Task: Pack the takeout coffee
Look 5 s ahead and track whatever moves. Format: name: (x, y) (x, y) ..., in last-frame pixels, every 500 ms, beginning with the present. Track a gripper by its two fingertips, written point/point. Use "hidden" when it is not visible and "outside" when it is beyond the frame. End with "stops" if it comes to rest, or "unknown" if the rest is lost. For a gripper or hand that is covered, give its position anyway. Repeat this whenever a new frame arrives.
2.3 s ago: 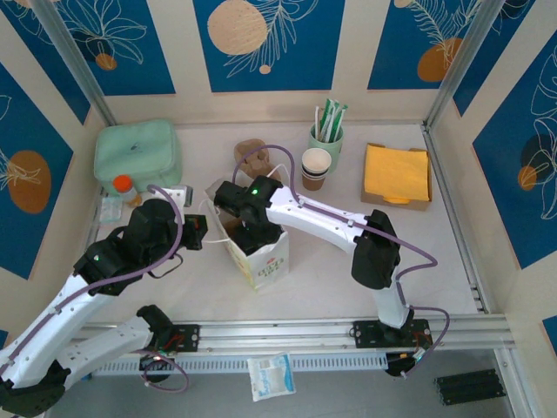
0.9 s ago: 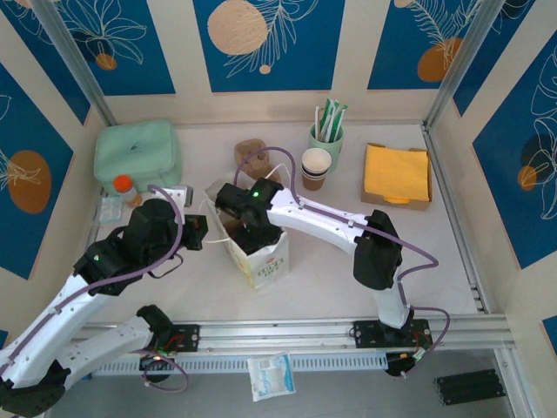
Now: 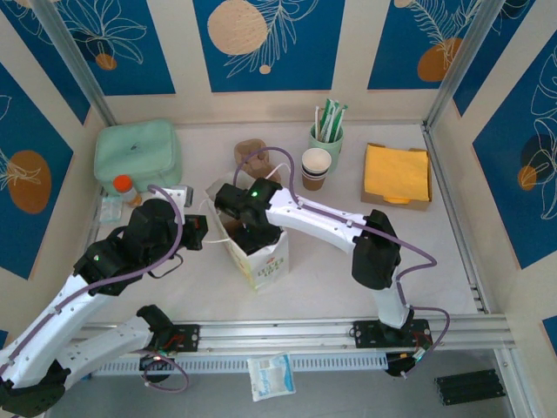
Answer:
robot's left gripper: (204, 218)/(205, 218) (204, 218)/(205, 218) (204, 218)/(205, 218) (204, 218)/(205, 218) (205, 218)/(206, 218) (205, 218)/(207, 218) (200, 214)/(213, 214) (195, 210)/(217, 211) (188, 206)/(216, 208) (189, 199)/(222, 201) (201, 190)/(234, 192)
robot's right gripper: (251, 252)/(272, 242) (247, 250)/(272, 238) (240, 244)/(267, 232) (238, 240)/(265, 228) (239, 239)/(263, 227) (243, 241)/(265, 229) (242, 243)/(264, 231) (242, 243)/(263, 230) (242, 244)/(265, 230) (255, 241)/(281, 226) (282, 214)/(309, 205)

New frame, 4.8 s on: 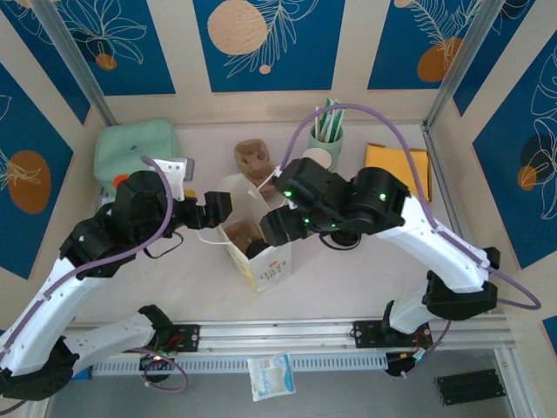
robot's left gripper: (195, 193)/(228, 195) (210, 180)/(244, 182) (227, 158)/(262, 163) (225, 147)/(261, 153) (223, 146)/(258, 151) stops
robot's right gripper: (270, 227)/(297, 215) (313, 182)/(341, 181) (331, 145)/(352, 153) (340, 120)/(350, 126) (335, 111)/(341, 115) (331, 114)/(335, 117) (331, 117)/(332, 117) (329, 114)/(329, 114) (324, 109)/(333, 112) stops

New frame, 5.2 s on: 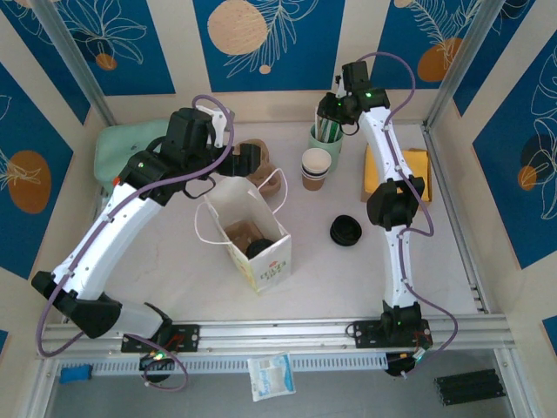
white paper bag: (250, 233) (250, 233) (250, 233) (250, 233) (250, 233) (250, 233) (250, 233) (250, 233) (250, 233) (252, 235) (260, 239)
coffee cup with black lid: (259, 250) (259, 250) (259, 250) (259, 250) (259, 250) (259, 250) (259, 250) (259, 250) (259, 250) (262, 251) (271, 255)
white wrapped straw: (326, 123) (326, 123) (325, 122) (326, 110) (323, 96) (306, 96) (273, 137) (252, 192) (245, 225) (242, 235) (242, 233)
robot's left gripper: (220, 148)/(255, 152) (221, 149)/(255, 153) (219, 150)/(253, 154) (218, 150)/(251, 155) (217, 151)/(251, 155) (205, 153)/(240, 157) (179, 178)/(214, 178) (171, 184)/(207, 183) (173, 189)/(209, 189) (176, 188)/(211, 189) (179, 186)/(214, 186)
robot's right gripper: (323, 112)/(331, 115) (326, 115)/(326, 115) (326, 113)/(326, 113) (329, 93)/(329, 93) (337, 77)/(337, 77) (315, 73)/(316, 73) (285, 108)/(285, 108) (251, 177)/(251, 177) (246, 207)/(246, 207) (236, 222)/(237, 222) (234, 217)/(235, 217)

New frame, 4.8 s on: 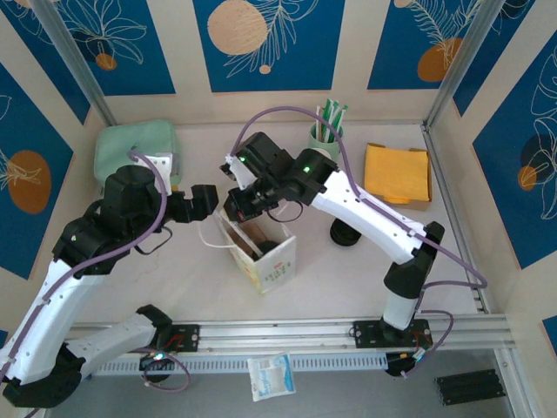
white paper bag: (255, 237) (268, 241) stops
coffee cup with black lid: (265, 253) (280, 258) stops
brown pulp cup carrier: (253, 242) (265, 247) stops
white wrapped straw: (242, 234) (241, 230) (257, 218) (282, 219) (284, 225) (281, 235) (278, 245) stops
robot's left gripper: (178, 188)/(212, 188) (182, 186)/(216, 186) (185, 184)/(219, 185) (189, 185)/(223, 186) (202, 185)/(235, 188) (206, 185)/(238, 189) (206, 182)/(238, 186) (210, 177)/(242, 182) (228, 173)/(260, 179) (250, 147)/(282, 154) (271, 136)/(302, 145)
robot's right gripper: (230, 214)/(230, 214) (240, 208)/(240, 208) (260, 201)/(261, 201) (284, 206)/(285, 206) (286, 218)/(287, 218) (267, 214)/(278, 209) (258, 202)/(275, 196) (282, 185)/(302, 181) (339, 172)/(358, 179) (382, 173)/(394, 188) (393, 179)/(400, 192)

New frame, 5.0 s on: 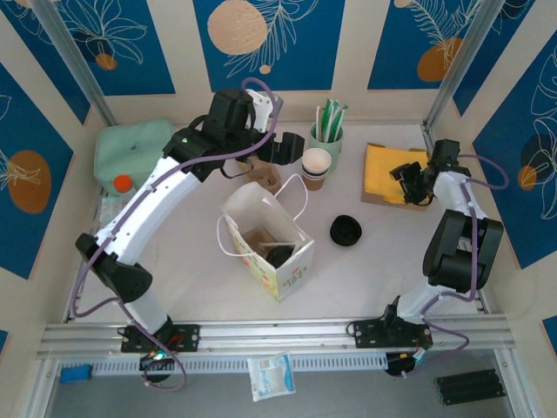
yellow napkin: (396, 172) (396, 172) (396, 172) (396, 172) (396, 172) (396, 172) (396, 172) (395, 165) (391, 156) (371, 143) (336, 138)
robot's left gripper: (272, 136)/(302, 145) (274, 137)/(304, 146) (274, 138)/(304, 146) (275, 139)/(305, 147) (275, 139)/(305, 147) (276, 139)/(305, 148) (276, 139)/(305, 148) (276, 139)/(306, 148) (273, 137)/(303, 146) (257, 129)/(289, 137) (222, 119)/(258, 123)
robot's right gripper: (394, 179)/(400, 192) (393, 186)/(398, 197) (392, 189)/(397, 200) (392, 192)/(396, 203) (393, 191)/(397, 199) (393, 193)/(395, 199) (395, 194)/(395, 194) (401, 164)/(401, 164) (403, 137)/(403, 137) (385, 120)/(386, 120) (350, 116)/(350, 116)

